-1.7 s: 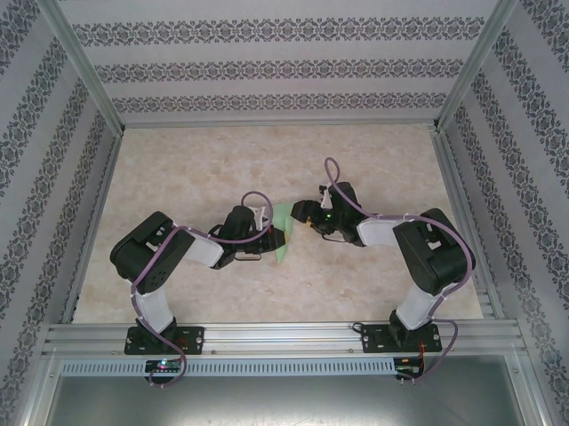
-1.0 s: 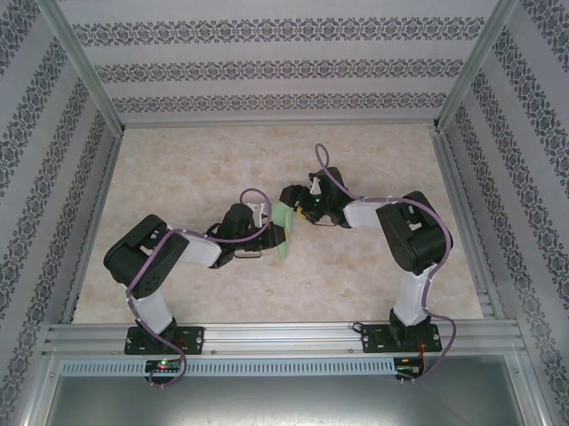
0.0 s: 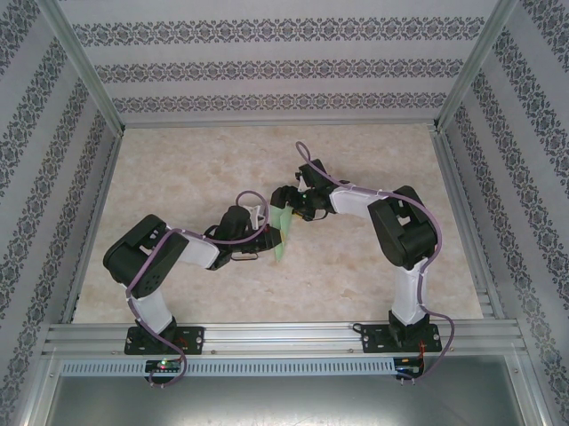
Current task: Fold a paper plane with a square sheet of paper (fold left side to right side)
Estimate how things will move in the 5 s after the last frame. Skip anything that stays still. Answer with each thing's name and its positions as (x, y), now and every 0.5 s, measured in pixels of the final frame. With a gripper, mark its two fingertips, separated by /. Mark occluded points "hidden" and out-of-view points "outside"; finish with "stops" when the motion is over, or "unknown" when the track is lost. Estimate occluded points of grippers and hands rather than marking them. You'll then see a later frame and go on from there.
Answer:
robot's right gripper: (274, 204)/(292, 212) (274, 205)/(293, 213) (274, 206)/(293, 213) (288, 210)/(306, 218) (283, 221)/(296, 227) (283, 219)/(294, 226) (283, 219)/(294, 226) (286, 209)/(300, 217) (282, 197)/(295, 207) (278, 197)/(291, 207) (279, 202)/(295, 210)

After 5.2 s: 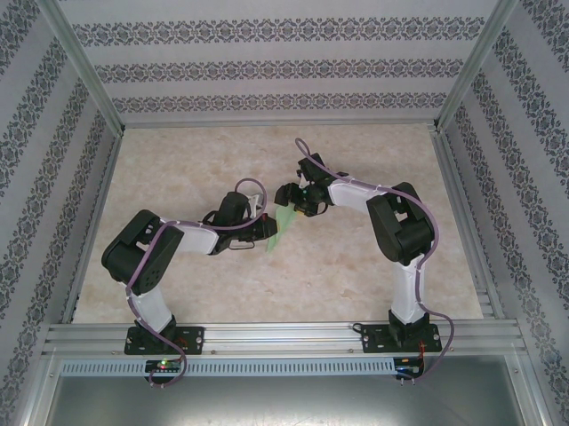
green paper sheet: (282, 219) (282, 218) (289, 220) (301, 224) (306, 226) (305, 226) stops
robot's left gripper: (278, 227)/(279, 227) (279, 226)/(280, 226) (281, 228)/(281, 228) (303, 235)/(304, 235) (309, 239)/(310, 239) (310, 234)/(310, 234) (306, 234)/(306, 234) (306, 234)/(307, 234) (306, 234)/(307, 234) (304, 235)/(304, 235) (301, 234)/(301, 234)
robot's right gripper: (279, 203)/(295, 210) (279, 203)/(296, 210) (288, 191)/(306, 200) (325, 210)/(342, 220) (326, 216)/(337, 226) (309, 220)/(322, 231) (298, 219)/(311, 230) (292, 217)/(306, 228) (290, 216)/(305, 227) stops

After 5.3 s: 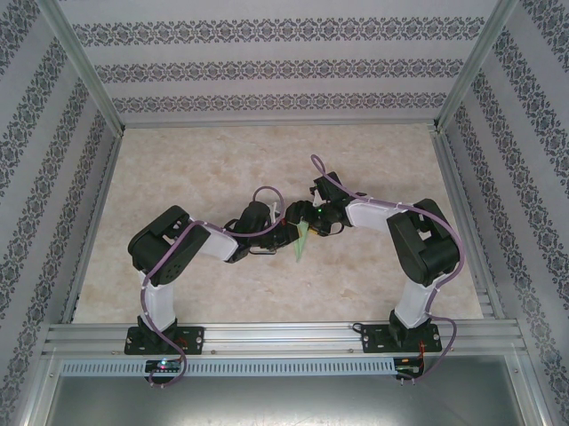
robot's left gripper: (300, 234)/(300, 234) (299, 235)/(299, 235) (298, 237)/(298, 237) (296, 235)/(297, 234) (297, 236)/(297, 236) (298, 236)/(298, 236) (298, 236)/(298, 236) (299, 235)/(299, 235) (296, 235)/(298, 234) (298, 232)/(300, 232) (304, 245)/(305, 245)
robot's right gripper: (288, 220)/(307, 229) (288, 220)/(307, 229) (288, 220)/(307, 229) (288, 220)/(307, 229) (288, 220)/(306, 228) (297, 209)/(310, 215) (300, 220)/(305, 223) (302, 223)/(307, 225) stops

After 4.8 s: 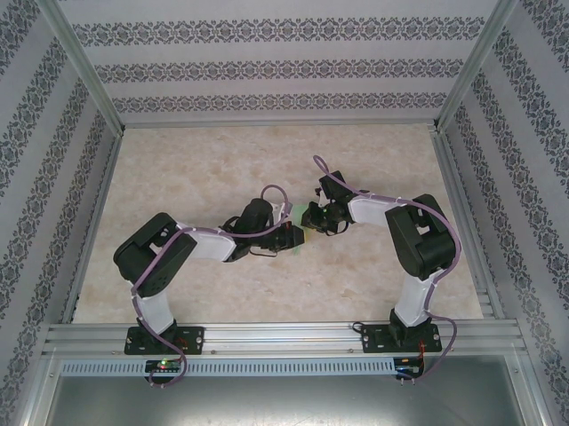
robot's left gripper: (306, 240)/(308, 239) (303, 246)/(304, 246) stops
robot's right gripper: (304, 225)/(308, 226) (304, 225)/(308, 226) (304, 225)/(308, 226) (305, 224)/(309, 226) (315, 205)/(320, 207) (314, 222)/(314, 222) (303, 226)/(303, 226) (306, 224)/(306, 224) (309, 224)/(309, 224) (311, 219)/(311, 219) (318, 209)/(318, 209)

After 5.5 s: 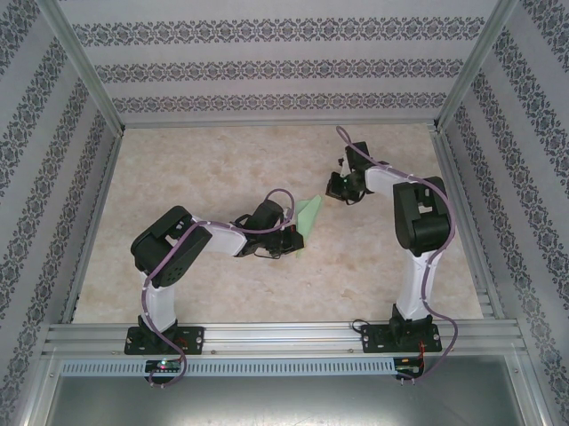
robot's right gripper: (329, 194)/(329, 194) (314, 209)/(314, 210) (307, 224)/(307, 224) (308, 225)/(308, 225) (308, 225)/(308, 225) (309, 225)/(309, 225) (309, 225)/(309, 225) (309, 225)/(309, 225) (310, 224)/(311, 224) (301, 236)/(301, 236) (301, 235)/(301, 235)

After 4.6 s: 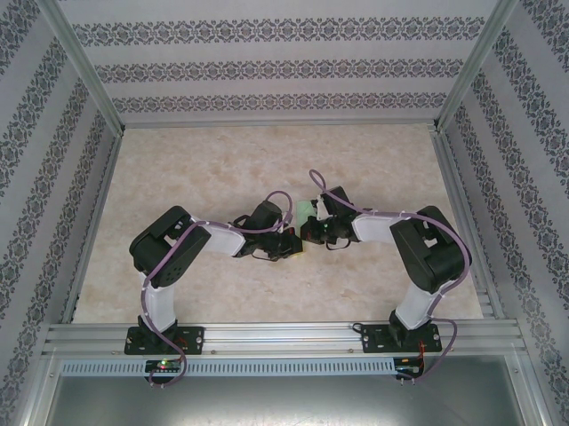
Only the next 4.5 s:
green paper sheet: (304, 224) (304, 224) (304, 224) (304, 222) (304, 219) (302, 218) (300, 216) (302, 224) (303, 232) (305, 239)
robot's left gripper: (303, 251)/(303, 251) (303, 251)/(303, 251) (303, 251)/(303, 251) (303, 251)/(303, 251) (287, 223)/(297, 221) (257, 225)/(271, 222) (244, 222)/(260, 218) (229, 213)/(249, 209) (224, 212)/(247, 208) (223, 214)/(246, 209)
robot's right gripper: (301, 236)/(301, 236) (301, 234)/(301, 234) (307, 219)/(307, 219) (315, 199)/(315, 199) (314, 197)/(329, 200) (302, 230)/(317, 230) (304, 220)/(305, 220) (315, 245)/(319, 247) (309, 237)/(326, 237) (301, 256)/(321, 255)

